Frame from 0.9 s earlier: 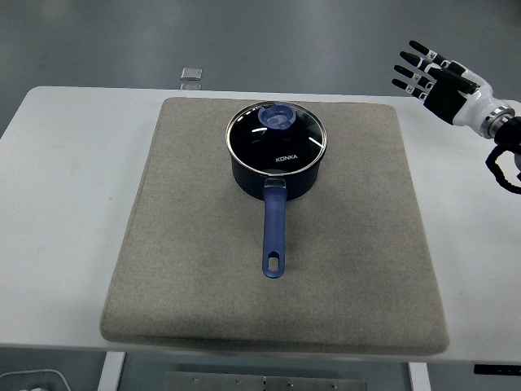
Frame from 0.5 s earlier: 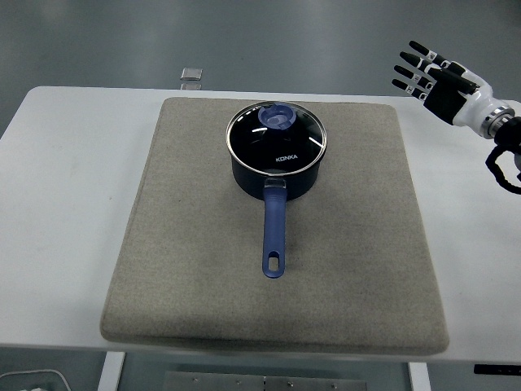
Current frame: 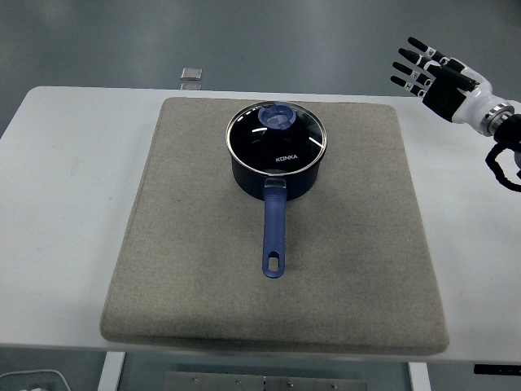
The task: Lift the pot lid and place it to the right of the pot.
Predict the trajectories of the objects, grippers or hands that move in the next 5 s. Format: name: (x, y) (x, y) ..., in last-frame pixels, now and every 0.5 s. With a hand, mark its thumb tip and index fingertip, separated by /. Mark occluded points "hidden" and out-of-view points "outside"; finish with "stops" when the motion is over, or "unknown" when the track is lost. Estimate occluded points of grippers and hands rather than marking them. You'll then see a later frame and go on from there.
white and black robot hand: (428, 68)/(409, 40) (427, 68)/(407, 39) (420, 67)/(399, 35) (395, 62)/(377, 26) (355, 81)/(346, 35) (340, 107)/(323, 57) (313, 125)/(279, 80) (298, 133)/(260, 92) (295, 133)/(260, 99) (293, 134)/(263, 107) (292, 131)/(263, 104)

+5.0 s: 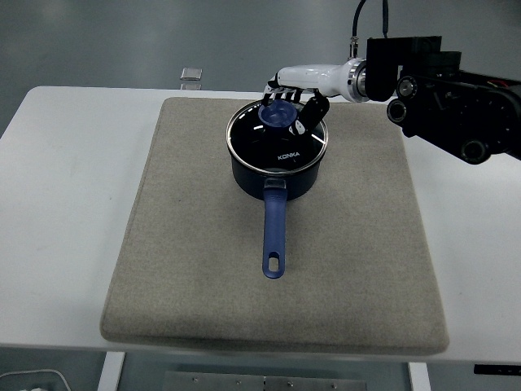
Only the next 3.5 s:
glass pot lid with blue knob: (278, 136) (281, 125) (335, 107) (384, 108) (386, 138) (374, 151) (373, 154) (372, 156)
white and black robot hand: (291, 131)/(263, 104) (296, 119)/(267, 93) (345, 101)/(327, 73) (396, 103)/(381, 75) (396, 135)/(383, 108) (385, 147)/(371, 120) (365, 123)/(357, 79) (368, 89)/(358, 47)

